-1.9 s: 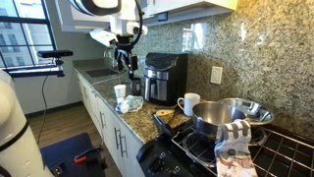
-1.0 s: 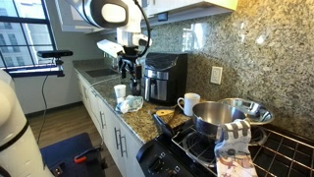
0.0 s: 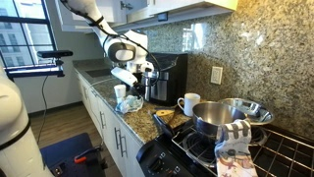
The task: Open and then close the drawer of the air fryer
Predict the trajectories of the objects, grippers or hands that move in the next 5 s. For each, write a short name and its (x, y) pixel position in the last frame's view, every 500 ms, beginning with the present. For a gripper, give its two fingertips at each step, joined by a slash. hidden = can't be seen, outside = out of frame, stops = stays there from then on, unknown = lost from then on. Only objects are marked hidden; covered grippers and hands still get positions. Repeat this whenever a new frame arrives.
gripper: (139, 98)/(129, 91) (140, 100)/(129, 93) (144, 98)/(132, 93) (142, 91)/(130, 88) (148, 83)/(137, 81) (152, 87)/(141, 84) (155, 96)/(143, 92) (155, 101)/(143, 97) (156, 101)/(144, 98) (157, 99)/(146, 96) (153, 100)/(142, 97)

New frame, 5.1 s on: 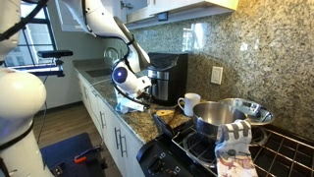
gripper: (152, 101)/(140, 98) (151, 100)/(140, 98) (151, 99)/(139, 96) (151, 96)/(139, 94) (151, 95)/(139, 93) (150, 96)/(140, 93) (151, 96)/(145, 95) (149, 96)/(148, 96) (150, 96)/(142, 94) (150, 95)/(138, 93) (150, 93)/(138, 90)

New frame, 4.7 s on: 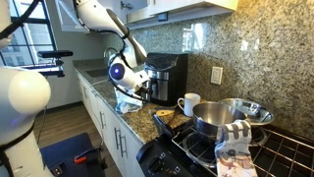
gripper: (150, 94)/(138, 91) (150, 93)/(138, 90) (150, 93)/(138, 90) (151, 92)/(140, 89) (151, 93)/(141, 90) (151, 93)/(146, 91) (151, 93)/(146, 92) (151, 93)/(146, 92) stops

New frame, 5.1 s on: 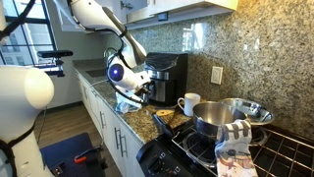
gripper: (148, 94)/(143, 93) (147, 95)/(142, 93) (147, 96)/(141, 94) (146, 96)/(141, 94) (145, 98)/(140, 96) (144, 99)/(139, 97) (143, 99)/(138, 97) (141, 101)/(136, 98) (140, 102)/(134, 100) stops

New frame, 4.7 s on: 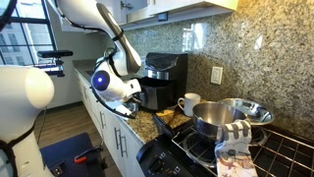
gripper: (139, 103)/(133, 101) (138, 103)/(133, 101) (138, 104)/(133, 102) (138, 104)/(132, 102) (137, 103)/(131, 101) (134, 101)/(128, 99) (133, 102)/(128, 99) (133, 102)/(128, 99) (135, 102)/(129, 100) (138, 102)/(133, 100) (146, 100)/(140, 98)

